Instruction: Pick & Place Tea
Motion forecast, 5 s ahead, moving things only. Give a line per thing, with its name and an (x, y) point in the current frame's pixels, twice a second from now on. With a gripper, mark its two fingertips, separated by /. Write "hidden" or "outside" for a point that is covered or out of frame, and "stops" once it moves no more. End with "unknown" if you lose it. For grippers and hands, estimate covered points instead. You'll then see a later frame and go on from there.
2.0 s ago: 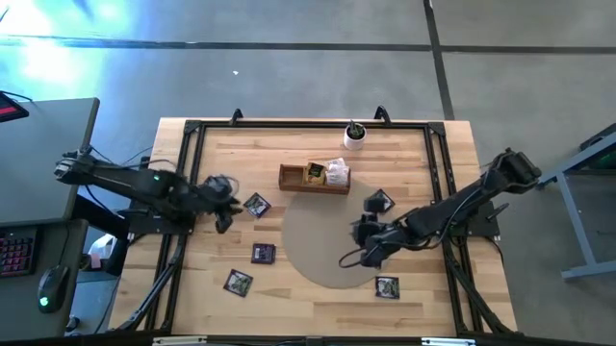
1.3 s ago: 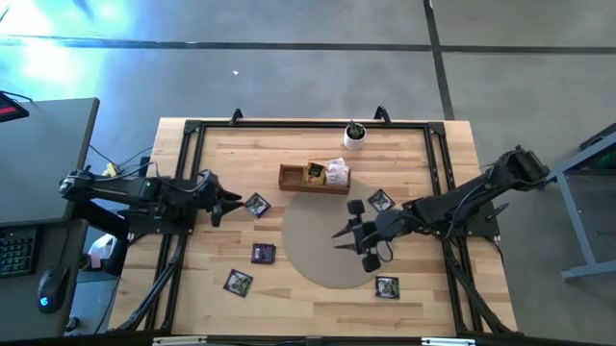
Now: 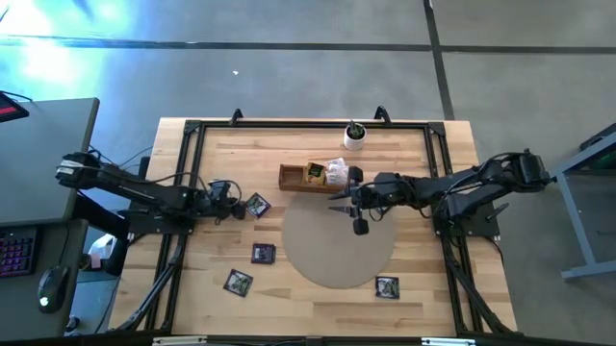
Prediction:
dark tea packet: (257, 205) (257, 205) (258, 205) (258, 205) (261, 205) (271, 204) (275, 198) (275, 187) (285, 176) (295, 173) (295, 174)
robot's left gripper: (239, 202)/(245, 204) (242, 203)/(248, 205) (244, 206)/(250, 208) (245, 205)/(250, 206) (248, 204)/(248, 204) (261, 198)/(261, 198) (266, 196)/(266, 196) (269, 181)/(269, 181) (283, 168)/(283, 168) (301, 166)/(301, 166) (297, 169)/(297, 169)

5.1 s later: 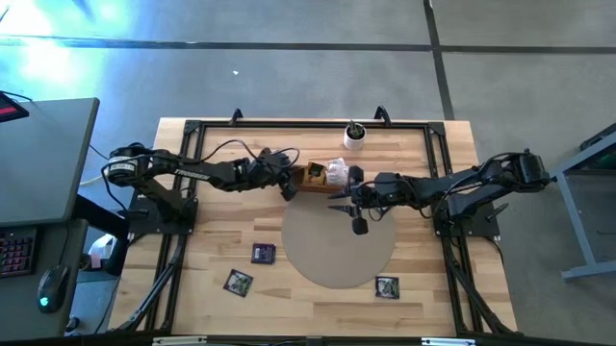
robot's left gripper: (296, 169)/(297, 170) (286, 158)/(291, 164) (278, 163)/(282, 170) (283, 162)/(288, 169) (285, 166)/(289, 171) (289, 171)/(289, 171) (290, 167)/(290, 167) (294, 171)/(294, 171) (292, 161)/(293, 165) (295, 148)/(298, 155) (266, 155)/(270, 162)
robot's right gripper: (328, 207)/(328, 199) (336, 194)/(337, 187) (355, 186)/(357, 180) (362, 186)/(365, 180) (362, 188)/(364, 182) (361, 190)/(364, 183) (360, 189)/(362, 183) (357, 190)/(359, 184) (356, 190)/(359, 184) stops

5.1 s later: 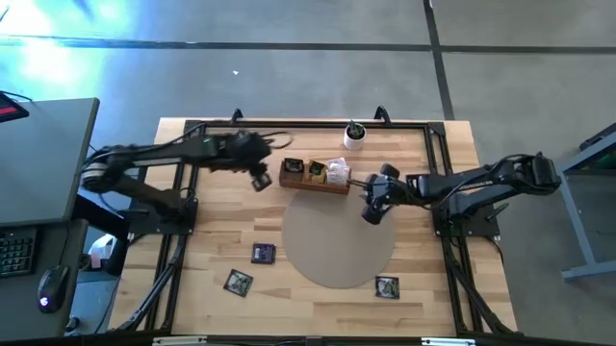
dark tea packet: (381, 201) (381, 201) (381, 201) (382, 201) (381, 200) (367, 201) (347, 203) (326, 205) (298, 184) (288, 171) (293, 169)
robot's left gripper: (263, 157)/(267, 164) (256, 173)/(260, 180) (256, 173)/(260, 180) (256, 173)/(260, 180) (256, 173)/(260, 180) (256, 172)/(259, 180) (256, 172)/(259, 180) (265, 183)/(267, 190) (258, 172)/(260, 180) stops
robot's right gripper: (360, 196)/(363, 190) (373, 186)/(376, 180) (378, 188)/(382, 184) (378, 195)/(381, 190) (379, 194)/(380, 193) (370, 193)/(371, 193) (358, 210)/(358, 210) (338, 206)/(338, 206) (294, 176)/(294, 176) (296, 162)/(296, 162) (297, 164)/(297, 164)

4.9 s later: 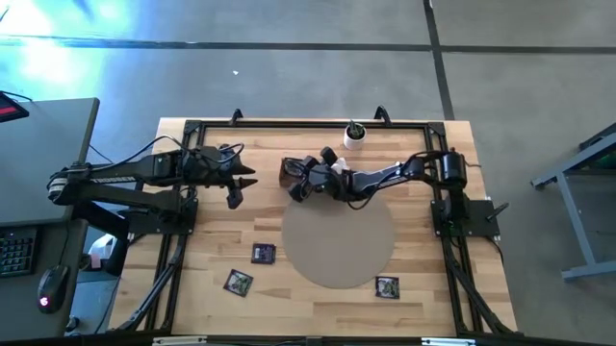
robot's right gripper: (296, 163)/(296, 163) (295, 164)/(298, 161) (291, 198)/(292, 192) (320, 265)/(319, 257) (364, 285)/(365, 272) (381, 285)/(381, 272) (386, 284)/(388, 271) (388, 297)/(392, 288) (387, 287)/(390, 277) (392, 289)/(394, 279) (391, 290)/(390, 281)

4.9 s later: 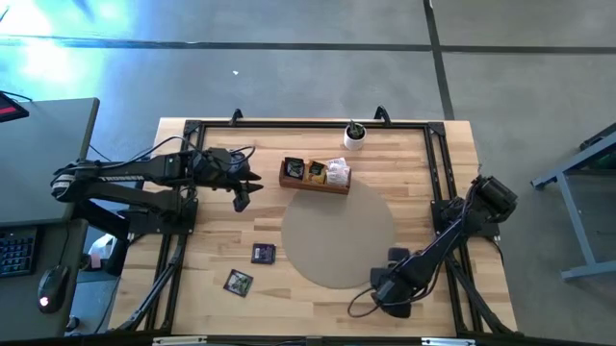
dark tea packet: hidden (360, 281) (347, 269) (345, 267) (339, 271) (335, 273) stops
round beige placemat: (339, 233) (335, 232) (332, 227) (331, 226) (328, 229) stops
robot's left gripper: (261, 179)/(263, 186) (266, 181)/(268, 188) (268, 185)/(270, 193) (268, 185)/(270, 193) (268, 186)/(270, 193) (288, 229)/(285, 237) (306, 260)/(303, 268) (325, 279)/(324, 284) (326, 277)/(326, 277) stops
robot's right gripper: (393, 290)/(394, 280) (364, 281)/(359, 274) (349, 271)/(346, 262) (351, 265)/(353, 256) (351, 262)/(354, 255) (345, 265)/(349, 258) (343, 270)/(346, 263) (343, 269)/(346, 262) (343, 271)/(346, 264) (341, 272)/(345, 265) (341, 273)/(343, 270)

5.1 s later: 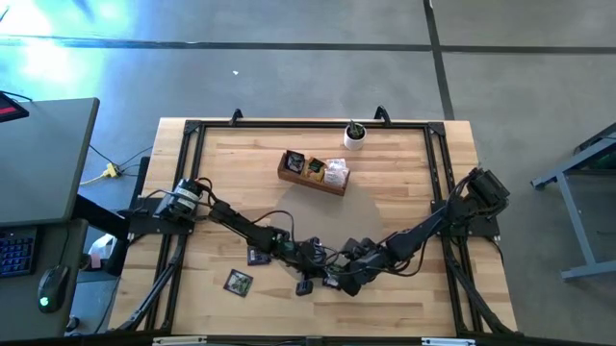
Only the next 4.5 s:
dark tea packet: (335, 278) (335, 278) (335, 278) (333, 275) (321, 254) (295, 193) (295, 162) (295, 161) (294, 164) (294, 166)
robot's left gripper: (326, 275)/(326, 275) (326, 275)/(326, 275) (328, 274)/(328, 274) (330, 282)/(330, 282) (322, 266)/(322, 266) (280, 221)/(280, 221) (267, 204)/(267, 204) stops
robot's right gripper: (342, 273)/(344, 270) (341, 274)/(344, 270) (342, 272)/(342, 272) (342, 274)/(342, 274) (332, 264)/(332, 264) (305, 194)/(305, 194) (301, 161)/(301, 161) (303, 155)/(303, 155) (302, 160)/(303, 157) (299, 163)/(301, 153)

